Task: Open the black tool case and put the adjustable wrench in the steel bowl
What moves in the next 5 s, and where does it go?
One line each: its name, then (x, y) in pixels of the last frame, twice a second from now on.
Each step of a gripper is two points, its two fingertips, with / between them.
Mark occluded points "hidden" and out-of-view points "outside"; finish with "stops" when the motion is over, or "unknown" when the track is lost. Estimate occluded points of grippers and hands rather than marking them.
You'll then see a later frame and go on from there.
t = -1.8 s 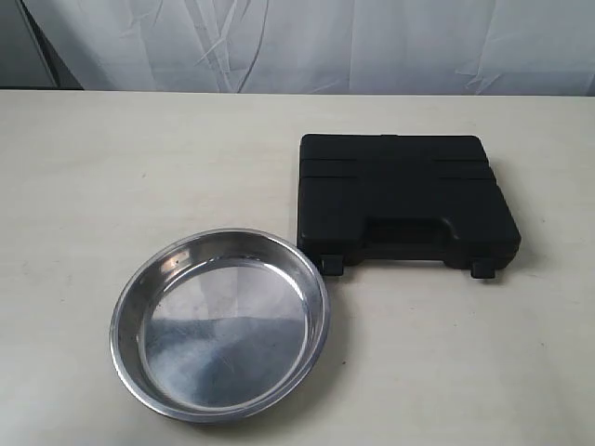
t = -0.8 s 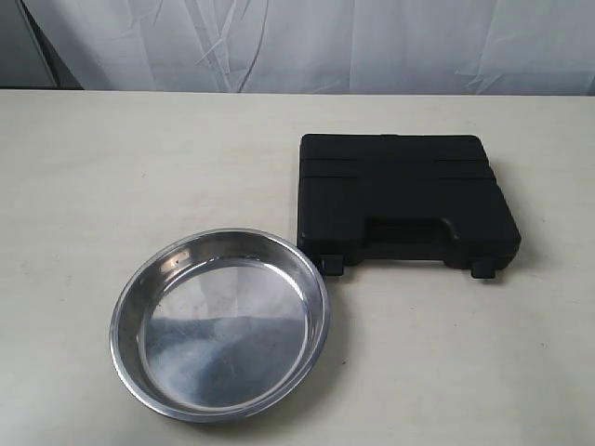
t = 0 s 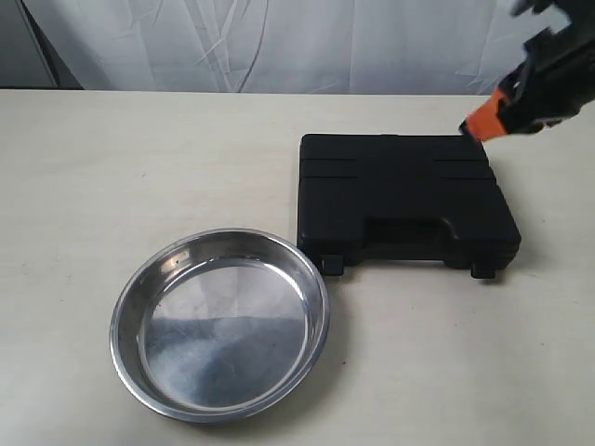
black tool case: (405, 202) (405, 202) (405, 201) (405, 200) (405, 199) (410, 201) (416, 207) (412, 213) (414, 210) (413, 213) (411, 221)
robot's right gripper: (460, 133)/(470, 123) (396, 239)/(399, 204) (394, 252)/(397, 219) (394, 267)/(396, 235) (394, 258)/(395, 239) (396, 261)/(397, 246) (401, 255)/(401, 242) (384, 268)/(386, 256) (384, 258)/(386, 246) (381, 255)/(383, 243) (378, 272)/(381, 261)

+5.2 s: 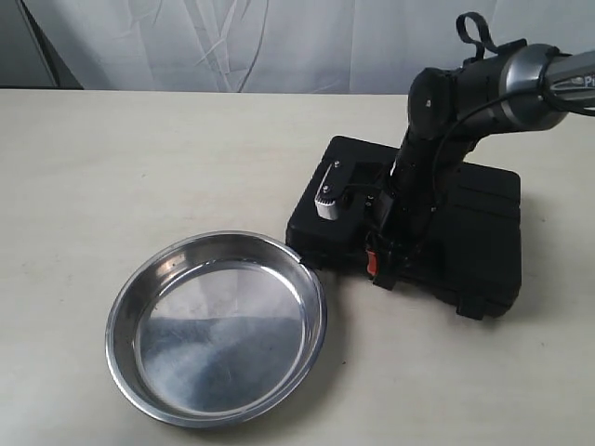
robot's right gripper: (377, 280)/(380, 269) (371, 258)/(374, 247) (372, 275)/(375, 264) (384, 273)/(386, 262) (380, 265)/(383, 254) (365, 261)/(369, 251) (365, 272)/(371, 255) (368, 273)/(375, 253) (368, 282)/(377, 261) (368, 276)/(377, 254) (369, 278)/(378, 256)

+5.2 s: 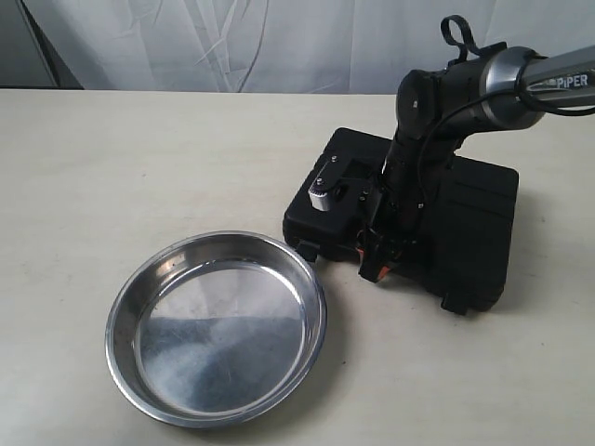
black tool case: (407, 218) (407, 218) (407, 218) (407, 218) (407, 218) (407, 216) (406, 209) (406, 199) (406, 185) (406, 170) (406, 156)
robot's right gripper: (369, 277)/(378, 256) (369, 271)/(378, 249) (369, 271)/(378, 249) (374, 264)/(378, 254) (373, 259)/(377, 248) (376, 233)/(380, 222) (383, 193)/(388, 179) (386, 169)/(391, 155) (401, 111)/(405, 100) (403, 66)/(406, 54) (441, 8)/(441, 8)

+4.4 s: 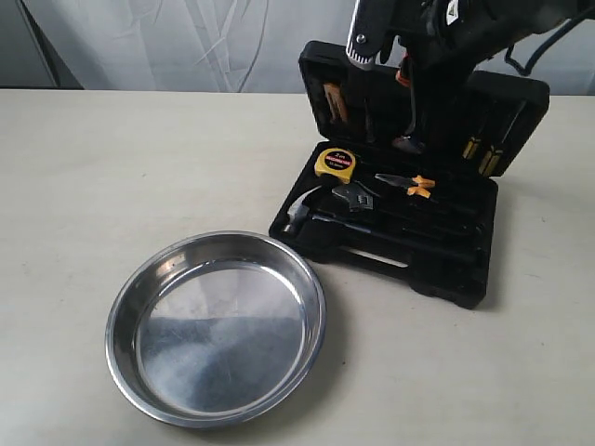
black tool case: (406, 173) (406, 159) (404, 160) (397, 184) stops
robot's right gripper: (402, 77)/(405, 65) (436, 13)/(436, 13) (450, 16)/outside (450, 39)/(463, 29) (441, 101)/(441, 100) (410, 208)/(410, 208) (314, 93)/(314, 93) (429, 115)/(429, 115) (371, 216)/(371, 216) (360, 192)/(377, 172) (387, 198)/(401, 172)

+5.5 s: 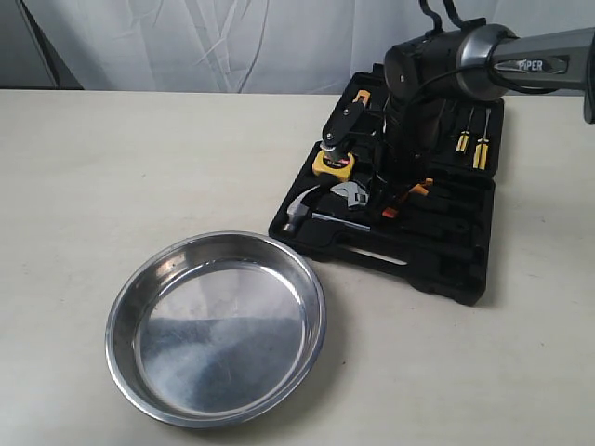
black-handled adjustable wrench: (399, 208) (400, 207) (401, 203) (403, 200) (400, 197) (393, 194) (387, 190) (350, 198) (312, 205) (243, 273) (232, 290)
robot's right gripper: (388, 216)/(401, 191) (390, 217)/(397, 203) (397, 222)/(406, 198) (400, 217)/(405, 202) (398, 208)/(404, 193) (386, 197)/(394, 183) (370, 192)/(378, 180) (344, 195)/(354, 185) (295, 219)/(303, 209) (229, 284)/(236, 270) (217, 315)/(224, 300)

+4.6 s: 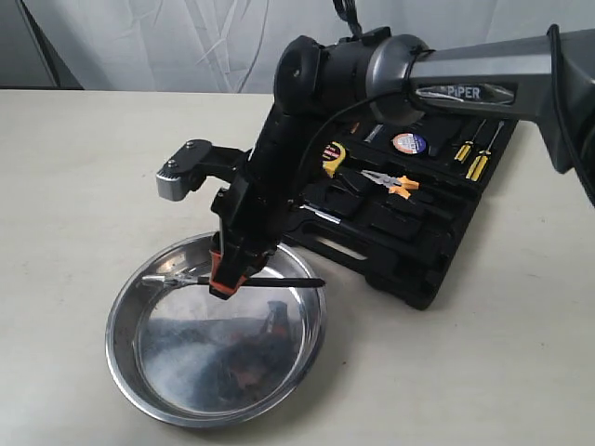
black-handled adjustable wrench: (233, 282) (232, 291) (229, 304) (222, 323) stops
robot's right gripper: (219, 293)/(226, 278) (217, 315)/(224, 300) (214, 309)/(221, 294) (210, 313)/(222, 290) (226, 207)/(226, 207) (381, 196)/(382, 196) (418, 175)/(419, 175) (478, 126)/(478, 126) outside outside outside

